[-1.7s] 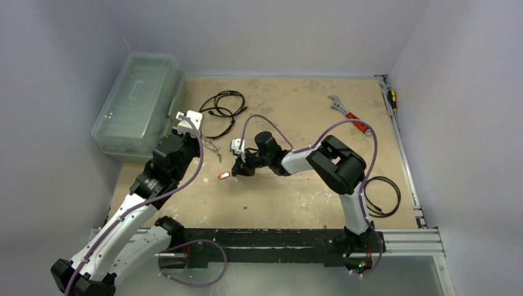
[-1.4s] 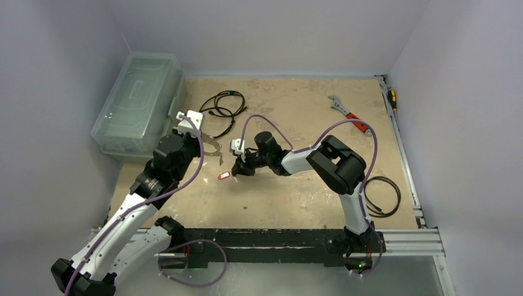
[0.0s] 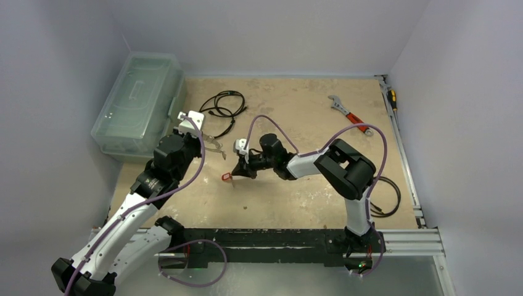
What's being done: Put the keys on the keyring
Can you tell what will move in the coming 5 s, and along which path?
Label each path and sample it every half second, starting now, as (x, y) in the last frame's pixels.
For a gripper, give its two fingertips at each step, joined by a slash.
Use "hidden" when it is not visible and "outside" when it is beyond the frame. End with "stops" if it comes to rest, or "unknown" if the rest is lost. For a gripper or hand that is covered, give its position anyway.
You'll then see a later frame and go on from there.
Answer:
large metal keyring with small rings: (212, 145) (213, 145) (221, 147) (232, 151) (243, 155) (250, 159) (254, 161) stops
key with red tag: (228, 177) (237, 171) (251, 160) (261, 149) (267, 141) (267, 142) (265, 148) (263, 154) (260, 155) stops
robot's left gripper: (198, 131)/(199, 131) (200, 131)/(201, 132) (210, 133)/(211, 133) (225, 139)/(226, 140) (238, 142)/(239, 143) (250, 151)/(250, 151) stops
robot's right gripper: (232, 173)/(232, 173) (238, 171)/(238, 171) (258, 151)/(258, 151) (266, 142)/(266, 142) (273, 134)/(273, 134) (268, 140)/(268, 140) (266, 148)/(266, 148) (263, 152)/(263, 152) (258, 151)/(258, 151) stops

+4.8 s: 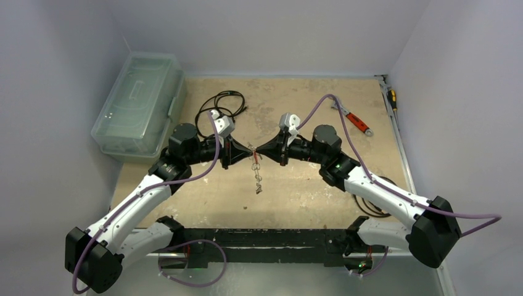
robot's right gripper: (256, 149)/(256, 149) (256, 148)/(256, 148) (257, 149)/(257, 149) (256, 150)/(257, 147) (256, 152)/(259, 144) (254, 158)/(256, 148) (254, 161)/(255, 151) (254, 156)/(255, 148) stops

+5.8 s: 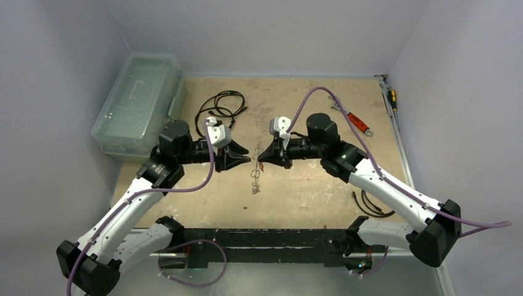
robot's left gripper: (249, 152)/(251, 158) (256, 159)/(257, 166) (259, 163)/(259, 166) (257, 165)/(257, 167) (257, 163)/(257, 164) (256, 161)/(257, 162) (255, 160)/(256, 164) (253, 155)/(254, 167) (257, 157)/(257, 165) (260, 160)/(261, 165) (261, 162)/(261, 164)

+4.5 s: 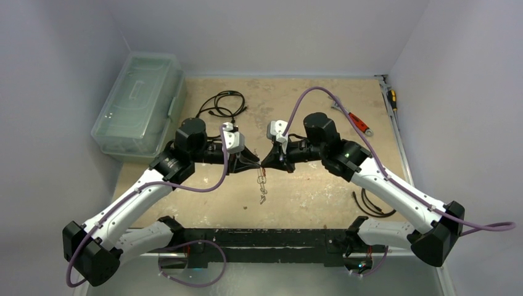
robot's right gripper: (261, 164)/(261, 164) (261, 165)/(261, 165) (260, 168)/(261, 157) (266, 157)/(267, 149) (263, 160)/(263, 153) (263, 158)/(263, 156) (264, 159)/(264, 158) (266, 157)/(266, 157) (265, 161)/(266, 152) (261, 161)/(262, 153) (260, 159)/(260, 155)

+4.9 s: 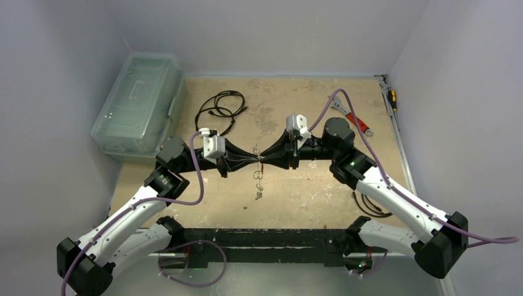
robot's left gripper: (258, 157)/(259, 158) (258, 156)/(258, 159) (252, 144)/(255, 161) (259, 148)/(261, 160) (263, 153)/(264, 160) (265, 158)/(265, 159) stops

